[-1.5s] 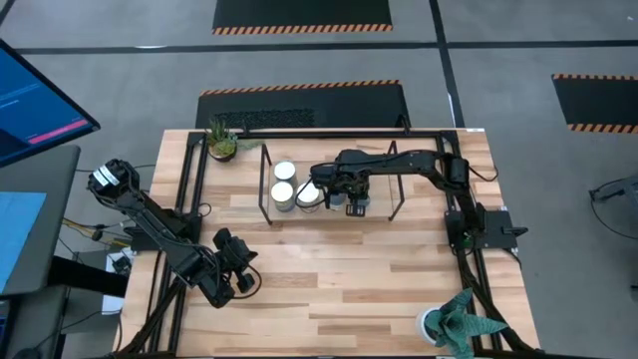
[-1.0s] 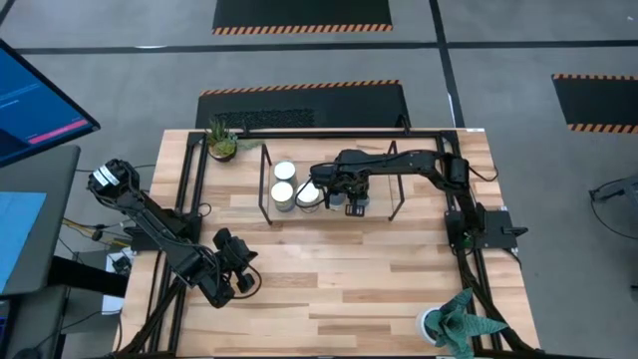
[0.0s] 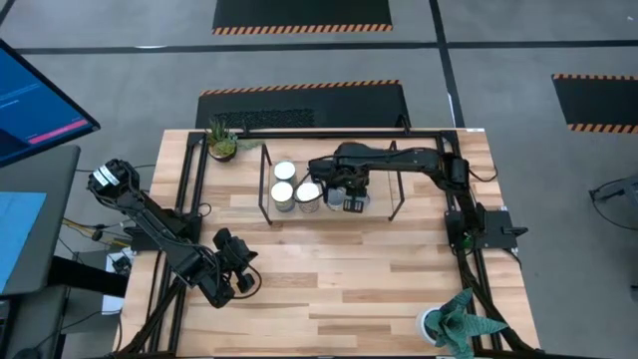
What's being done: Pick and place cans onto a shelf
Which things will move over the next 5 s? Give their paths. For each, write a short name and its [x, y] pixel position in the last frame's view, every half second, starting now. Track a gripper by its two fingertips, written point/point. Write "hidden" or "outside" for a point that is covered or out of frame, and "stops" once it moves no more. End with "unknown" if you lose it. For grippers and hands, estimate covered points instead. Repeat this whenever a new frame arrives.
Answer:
robot's left gripper: [257, 253]/[257, 253] [257, 253]/[257, 253] [254, 260]/[254, 260] [251, 267]/[251, 267] [262, 268]/[262, 268] [283, 271]/[283, 271] [277, 260]/[277, 260] [270, 245]/[270, 245] [271, 238]/[271, 238] [269, 245]/[269, 245] [258, 232]/[258, 232]
robot's right gripper: [363, 190]/[364, 183] [341, 219]/[343, 212] [342, 276]/[343, 268] [340, 337]/[338, 326] [336, 335]/[335, 324] [330, 337]/[328, 328] [334, 305]/[333, 295] [369, 272]/[365, 264] [383, 254]/[379, 247] [389, 242]/[385, 234] [391, 235]/[387, 227]

